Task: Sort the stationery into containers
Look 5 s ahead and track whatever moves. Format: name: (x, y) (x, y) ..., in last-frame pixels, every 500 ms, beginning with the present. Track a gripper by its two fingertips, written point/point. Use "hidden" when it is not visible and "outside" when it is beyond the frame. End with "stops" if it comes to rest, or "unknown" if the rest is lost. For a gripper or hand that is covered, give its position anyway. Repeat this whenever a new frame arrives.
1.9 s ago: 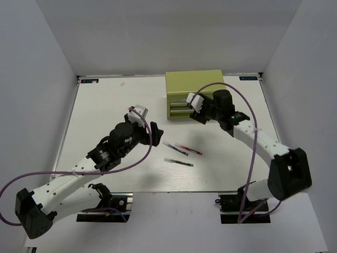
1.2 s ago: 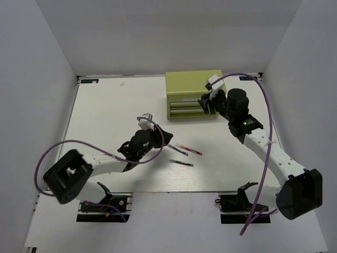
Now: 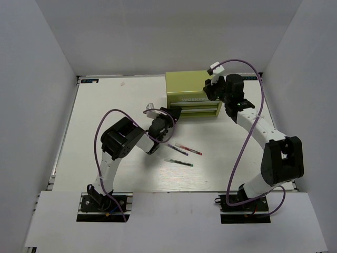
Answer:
robot's left gripper: (176, 113)/(180, 108) (177, 111)/(179, 108) (178, 110)/(179, 108) (177, 112)/(178, 110) (174, 121)/(174, 121) (178, 118)/(180, 116) (180, 114)/(183, 112) (181, 112)/(184, 108) stops

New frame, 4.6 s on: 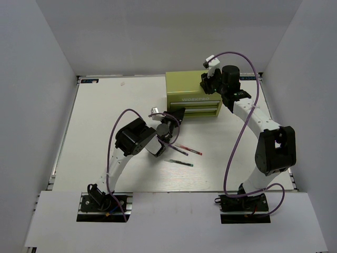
robot's left gripper: (182, 109)/(183, 108) (182, 110)/(183, 108) (182, 112)/(183, 110) (183, 118)/(183, 118) (182, 120)/(183, 119) (181, 120)/(185, 117) (182, 118)/(186, 115) (185, 113)/(188, 110) (185, 111)/(189, 108) stops
robot's right gripper: (201, 84)/(205, 81) (201, 83)/(204, 80) (200, 82)/(203, 80) (200, 82)/(203, 80) (197, 90)/(205, 82) (200, 97)/(208, 85) (202, 98)/(208, 87) stops

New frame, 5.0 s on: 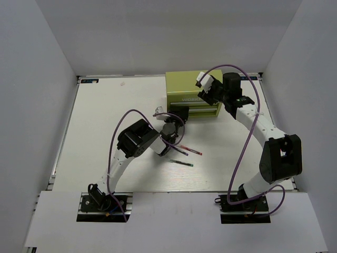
robot's left gripper: (184, 109)/(187, 107) (185, 108)/(187, 106) (185, 108)/(187, 106) (185, 110)/(186, 109) (184, 116)/(184, 116) (182, 121)/(183, 120) (178, 116)/(187, 116) (164, 102)/(181, 104) (141, 115)/(159, 118) (137, 115)/(156, 118) (138, 115)/(156, 119)
robot's right gripper: (203, 95)/(208, 86) (203, 94)/(208, 86) (203, 93)/(207, 87) (203, 94)/(206, 88) (203, 93)/(206, 87) (200, 96)/(207, 86) (206, 114)/(211, 103) (206, 129)/(207, 125) (203, 123)/(204, 118) (201, 128)/(201, 124) (200, 125)/(200, 121)

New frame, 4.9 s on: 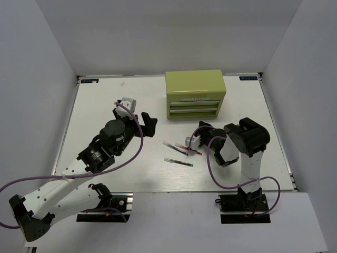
robot's right gripper: (200, 125)/(200, 121) (200, 122)/(200, 118) (199, 117)/(199, 113) (197, 113)/(198, 109) (197, 110)/(197, 110) (200, 125)/(200, 125) (203, 122)/(205, 114) (195, 111)/(202, 97) (196, 121)/(199, 111) (195, 115)/(198, 106) (195, 115)/(198, 106)

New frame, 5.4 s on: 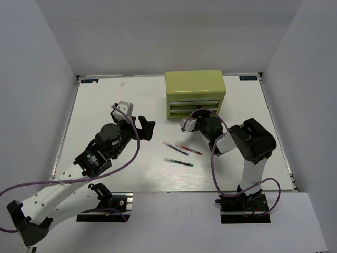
red pen: (189, 149) (189, 149) (189, 149) (189, 149) (189, 149) (189, 149) (189, 149) (188, 153) (186, 159) stops
robot's left gripper: (136, 117)/(154, 121) (135, 117)/(153, 121) (135, 117)/(153, 121) (135, 117)/(153, 120) (135, 117)/(153, 120) (134, 116)/(152, 120) (134, 116)/(152, 120) (134, 117)/(152, 121) (135, 118)/(153, 121) (147, 122)/(147, 122) (139, 123)/(152, 127)
robot's right gripper: (195, 114)/(198, 106) (196, 114)/(198, 106) (196, 111)/(198, 106) (197, 108)/(198, 106) (197, 108)/(198, 107) (198, 113)/(198, 111) (198, 118)/(198, 116) (202, 135)/(203, 127) (199, 118)/(205, 109) (183, 134)/(186, 126) (184, 155)/(188, 145)

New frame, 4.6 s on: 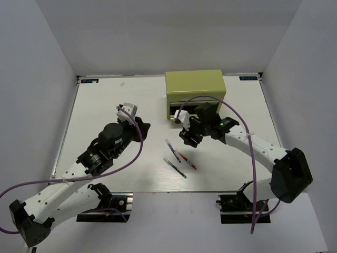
red pen: (186, 159) (186, 159) (186, 158) (188, 156) (191, 145) hidden hidden hidden hidden hidden hidden
blue pen: (173, 151) (173, 151) (173, 151) (168, 154) (166, 155) stops
robot's left gripper: (142, 122)/(150, 124) (140, 123)/(153, 128) (143, 125)/(158, 135) (161, 139)/(168, 156) (165, 143)/(172, 159) (161, 141)/(171, 154) (159, 141)/(169, 153) (158, 140)/(169, 152) (158, 141)/(171, 151) (155, 145)/(170, 148) (153, 146)/(169, 142)
robot's right gripper: (184, 143)/(187, 133) (185, 159)/(189, 148) (184, 161)/(187, 152) (185, 155)/(185, 155) (190, 141)/(190, 140) (189, 119)/(189, 119) (191, 109)/(191, 109) (193, 110)/(193, 105) (192, 109)/(195, 102) (195, 125)/(197, 122) (204, 119)/(204, 119)

